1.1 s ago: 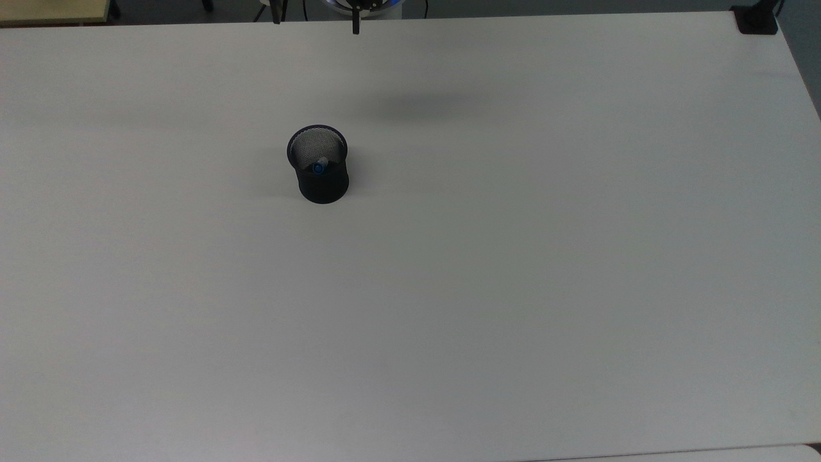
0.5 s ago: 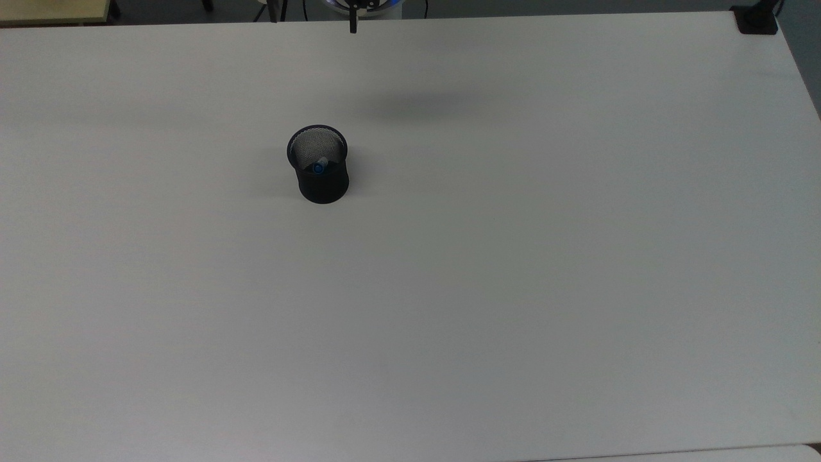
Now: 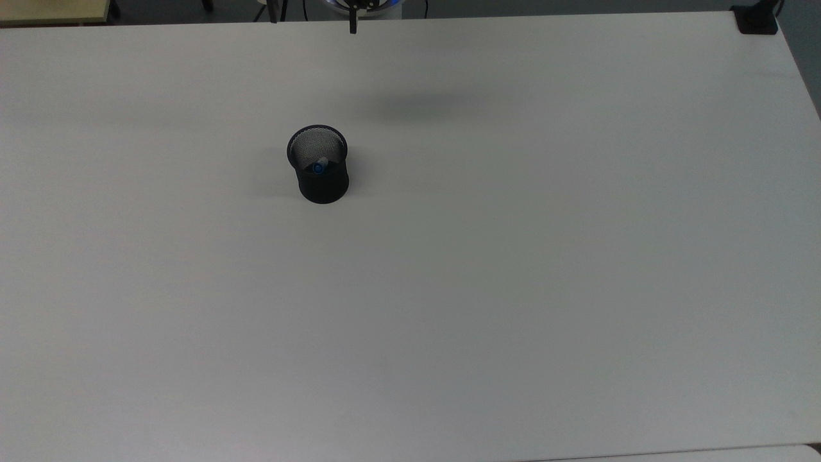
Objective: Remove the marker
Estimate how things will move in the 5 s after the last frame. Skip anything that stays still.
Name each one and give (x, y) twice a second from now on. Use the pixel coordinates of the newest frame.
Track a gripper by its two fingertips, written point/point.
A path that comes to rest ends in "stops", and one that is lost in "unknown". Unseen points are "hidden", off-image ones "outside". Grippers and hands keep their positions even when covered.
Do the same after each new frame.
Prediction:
gripper: (279, 18)/(351, 28) (277, 44)/(349, 53) (282, 90)/(351, 100) (285, 104)/(353, 113) (289, 111)/(357, 119) (293, 117)/(360, 125) (294, 129)/(362, 136) (300, 136)/(367, 142) (301, 157)/(368, 163) (303, 181)/(355, 186) (305, 178)/(335, 181)

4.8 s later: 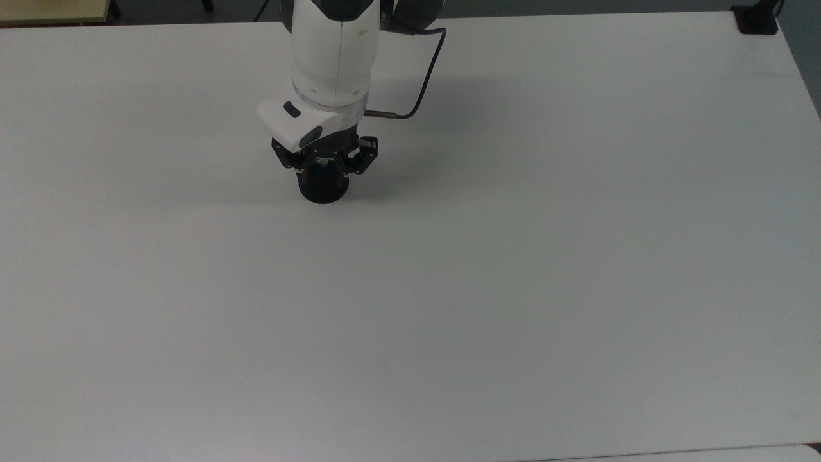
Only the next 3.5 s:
blue and white marker: (321, 166) (321, 166) (316, 167) (300, 145) (380, 138) (465, 156) (475, 168) (469, 170)
gripper: (307, 182)/(339, 185) (304, 172)/(326, 174) (309, 172)/(320, 173) (297, 153)/(308, 154) (350, 141)/(363, 141) (464, 170)/(476, 169) (481, 167)/(499, 164) (412, 137)/(475, 136)

